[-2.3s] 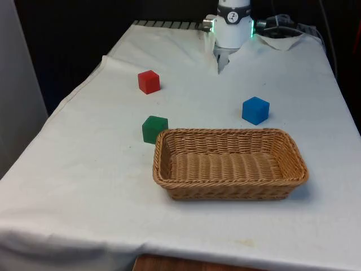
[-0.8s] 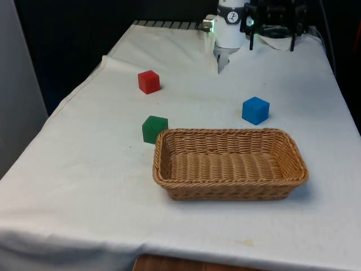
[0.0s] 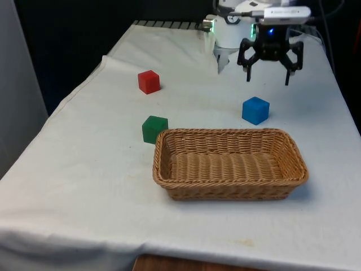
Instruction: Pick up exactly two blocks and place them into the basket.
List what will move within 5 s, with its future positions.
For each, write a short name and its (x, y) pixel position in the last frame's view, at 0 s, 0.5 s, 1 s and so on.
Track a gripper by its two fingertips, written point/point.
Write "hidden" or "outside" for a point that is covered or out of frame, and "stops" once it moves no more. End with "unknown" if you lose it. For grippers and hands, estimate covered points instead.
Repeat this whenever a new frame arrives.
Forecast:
blue cube: (256, 111) (256, 111) (256, 111) (249, 110) (249, 110) (249, 110) (250, 111) (253, 108) (256, 105) (260, 102) (263, 100)
black two-finger gripper: (248, 81)/(287, 85) (242, 93)/(278, 96) (236, 105)/(270, 106) (229, 106)/(262, 106) (230, 95)/(264, 95) (235, 99)/(269, 100) (240, 107)/(275, 110) (243, 107)/(273, 109) (245, 107)/(271, 109) (248, 106)/(272, 108) (251, 104)/(276, 106)

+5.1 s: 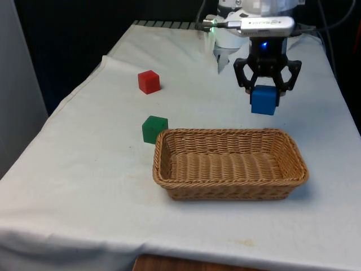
blue cube: (263, 100) (260, 112) (258, 131) (257, 152) stops
black two-finger gripper: (251, 104)/(277, 106) (247, 115)/(273, 119) (244, 134)/(271, 138) (241, 152)/(272, 159) (234, 145)/(278, 156) (226, 128)/(269, 138) (213, 116)/(256, 124) (200, 104)/(242, 111) (179, 99)/(220, 106) (159, 100)/(198, 107) (152, 105)/(190, 111)

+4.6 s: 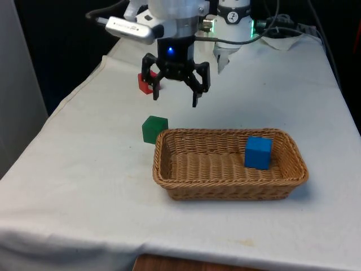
green cube: (155, 130) (155, 130) (155, 130) (155, 130) (156, 130) (160, 131) (156, 120) (150, 105) (150, 94) (159, 89) (168, 85)
black two-finger gripper: (156, 100)/(194, 107) (151, 106)/(188, 112) (147, 112)/(183, 117) (141, 116)/(177, 121) (143, 128)/(177, 132) (149, 136)/(174, 137) (145, 126)/(169, 126) (138, 112)/(163, 111) (138, 101)/(163, 100) (146, 96)/(173, 97) (155, 91)/(182, 94)

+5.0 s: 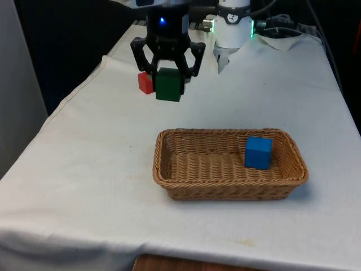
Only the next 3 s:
green cube: (168, 85) (181, 107) (195, 129) (202, 141) (206, 147) (209, 153) (210, 155)
black two-finger gripper: (155, 91)/(182, 94) (168, 114)/(195, 118) (181, 136)/(208, 141) (187, 140)/(216, 146) (187, 132)/(223, 139) (187, 125)/(229, 131) (188, 106)/(233, 112)

